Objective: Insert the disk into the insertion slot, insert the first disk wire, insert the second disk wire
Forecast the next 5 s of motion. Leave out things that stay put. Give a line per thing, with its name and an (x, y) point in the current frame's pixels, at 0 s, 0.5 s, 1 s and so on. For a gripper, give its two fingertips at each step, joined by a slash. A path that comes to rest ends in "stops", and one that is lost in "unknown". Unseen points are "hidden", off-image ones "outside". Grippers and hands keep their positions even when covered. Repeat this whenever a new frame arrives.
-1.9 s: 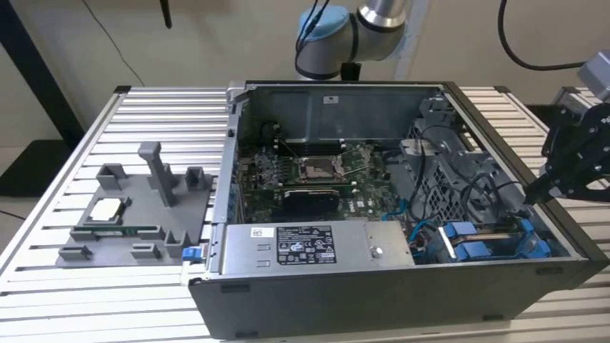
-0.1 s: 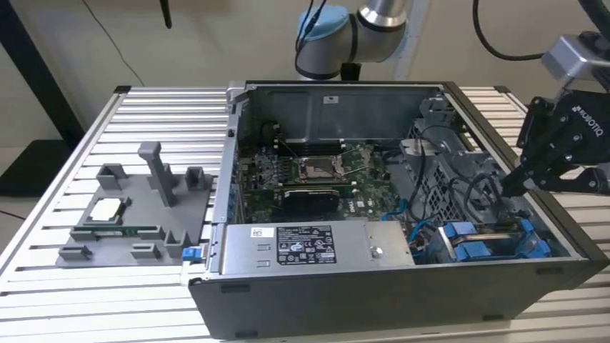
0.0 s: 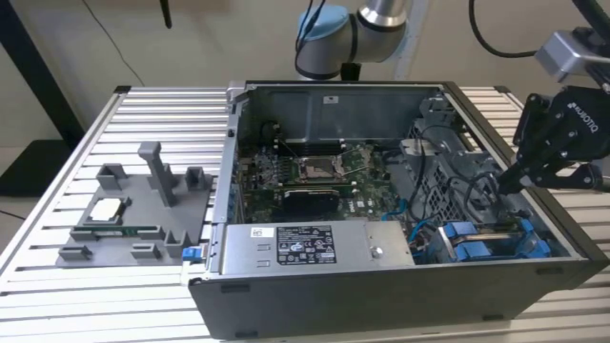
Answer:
black disk wire: (470, 180) (463, 178) (459, 178) (457, 180) (458, 182) (459, 184) (460, 186) (460, 188) (462, 189) stops
gripper: (506, 184)/(508, 188) (494, 182)/(495, 186) (488, 184)/(490, 188) (486, 186)/(488, 190) (486, 190)/(488, 194) (486, 196)/(488, 200) (487, 201)/(489, 205) (487, 202)/(489, 207) (487, 206)/(489, 210) (489, 208)/(491, 212) (491, 210)/(493, 215)

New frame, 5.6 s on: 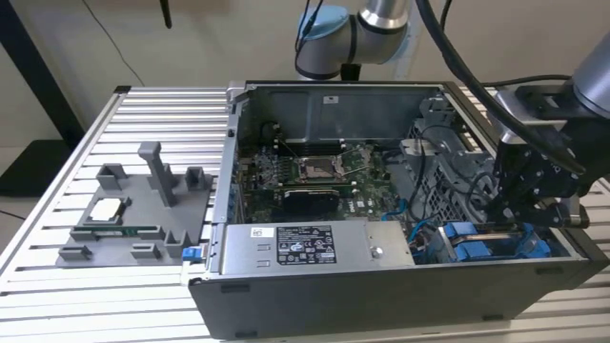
gripper: (495, 213)/(497, 218) (495, 214)/(497, 219) (494, 215)/(496, 219) (493, 216)/(496, 220) (492, 218)/(494, 222) (491, 218)/(494, 224) (495, 208)/(500, 218) (498, 205)/(503, 215) (502, 204)/(507, 214) (509, 197)/(515, 207) (520, 190)/(521, 192)

